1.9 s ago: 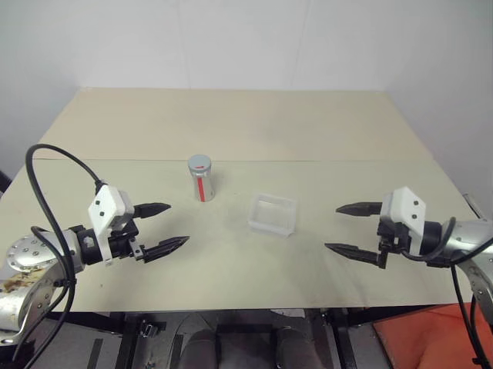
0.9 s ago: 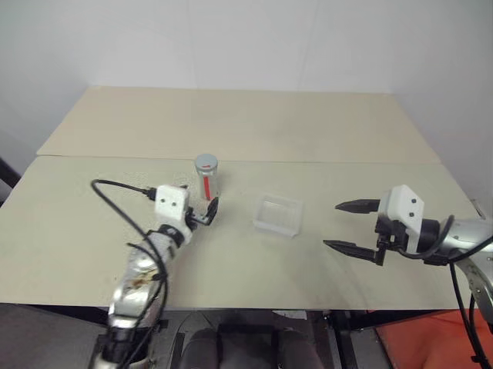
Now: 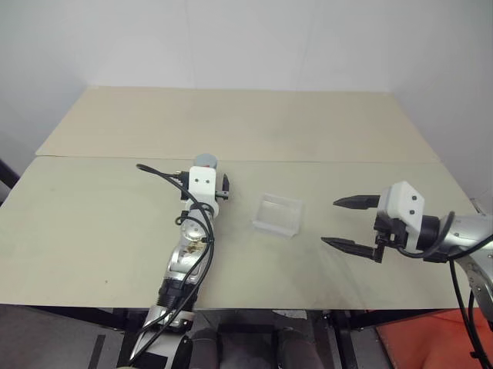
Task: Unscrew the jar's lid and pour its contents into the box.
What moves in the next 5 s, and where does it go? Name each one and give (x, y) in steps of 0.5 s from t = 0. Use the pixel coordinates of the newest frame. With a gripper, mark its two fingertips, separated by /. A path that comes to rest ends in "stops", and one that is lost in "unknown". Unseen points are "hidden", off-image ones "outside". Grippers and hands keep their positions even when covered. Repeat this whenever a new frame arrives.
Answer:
silver metal jar with red stripe: (207, 180) (207, 180) (210, 179) (206, 175) (211, 191) (231, 199) (241, 199) (242, 198) (240, 197) (238, 204) (230, 204)
gray round lid with red mark: (206, 162) (206, 162) (209, 161) (204, 158) (208, 171) (229, 180) (240, 179) (240, 179) (238, 177) (237, 187) (229, 186)
left gripper: (192, 172)/(225, 174) (194, 168)/(226, 169) (199, 167)/(223, 168) (198, 162)/(218, 167) (215, 178)/(226, 190) (239, 187)/(246, 203) (249, 186)/(255, 204) (249, 186)/(255, 203) (247, 184)/(253, 202) (246, 193)/(251, 214) (238, 193)/(242, 214)
right gripper: (333, 204)/(320, 238) (332, 203)/(320, 238) (332, 202)/(320, 237) (331, 200)/(319, 235) (317, 174)/(303, 211) (267, 154)/(253, 191) (246, 154)/(231, 188) (241, 158)/(225, 190) (235, 162)/(224, 188) (227, 173)/(230, 201) (215, 172)/(224, 202)

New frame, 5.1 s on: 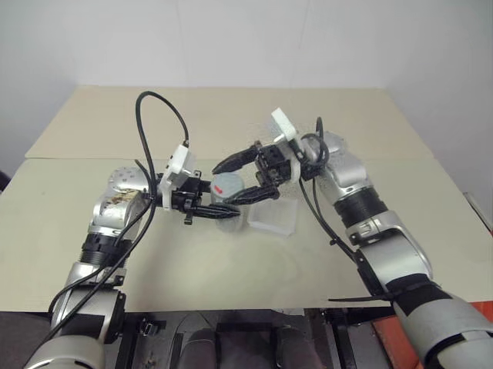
silver metal jar with red stripe: (228, 204) (231, 203) (232, 198) (232, 198) (233, 198) (231, 198) (229, 198) (235, 196) stops
gray round lid with red mark: (227, 185) (230, 185) (230, 179) (230, 178) (231, 179) (230, 179) (228, 179) (234, 177) stops
left gripper: (236, 192)/(240, 214) (239, 191)/(244, 211) (239, 185)/(245, 204) (239, 185)/(245, 204) (240, 186)/(246, 204) (238, 186)/(245, 204) (237, 185)/(243, 204) (242, 184)/(248, 201) stops
right gripper: (212, 171)/(223, 201) (235, 163)/(230, 202) (225, 153)/(209, 186) (223, 156)/(207, 186) (235, 158)/(218, 190) (252, 157)/(236, 189) (270, 156)/(254, 187) (251, 151)/(235, 184) (230, 148)/(213, 181) (239, 148)/(222, 181) (245, 143)/(228, 178)

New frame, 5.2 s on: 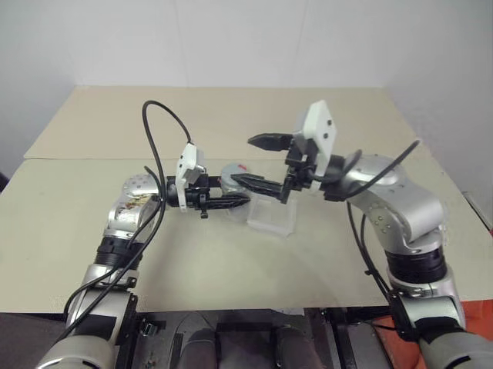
right gripper: (247, 141)/(230, 176) (237, 148)/(220, 182) (241, 151)/(223, 183) (255, 152)/(237, 184) (262, 151)/(244, 183) (250, 151)/(234, 185) (238, 150)/(221, 183) (239, 152)/(222, 183) (239, 155)/(223, 187) (236, 159)/(222, 189) (238, 153)/(226, 177)

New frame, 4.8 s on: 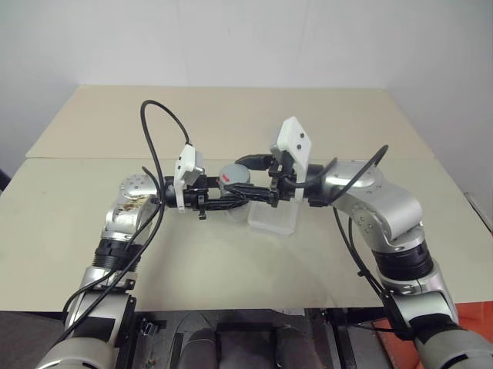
silver metal jar with red stripe: (236, 195) (233, 213) (226, 194) (230, 190) (246, 144) (268, 149) (281, 167) (269, 154) (228, 141) (216, 178) (218, 178)
gray round lid with red mark: (234, 176) (243, 151) (318, 182) (313, 214) stops
left gripper: (243, 182)/(250, 201) (241, 201)/(246, 219) (233, 181)/(240, 198) (237, 178)/(244, 194) (247, 131)/(260, 152) (273, 142)/(281, 155) (290, 172)/(297, 171) (275, 156)/(283, 149) (221, 135)/(239, 141) (210, 165)/(229, 171) (210, 165)/(230, 171)
right gripper: (234, 162)/(223, 187) (244, 138)/(231, 162) (321, 174)/(305, 187) (327, 195)/(306, 207) (339, 187)/(321, 212) (333, 184)/(319, 213) (332, 179)/(318, 210) (331, 174)/(316, 206) (326, 171)/(310, 200) (324, 173)/(310, 201) (327, 179)/(313, 208)

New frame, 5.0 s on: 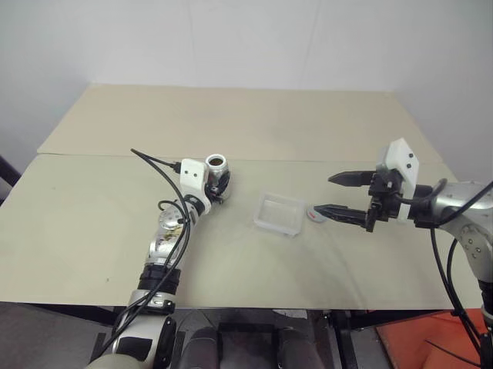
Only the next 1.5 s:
left gripper: (210, 165)/(230, 171) (204, 173)/(233, 181) (200, 184)/(226, 200) (186, 198)/(202, 227)
right gripper: (327, 179)/(313, 208) (327, 181)/(313, 208) (328, 185)/(314, 212) (329, 190)/(315, 218)

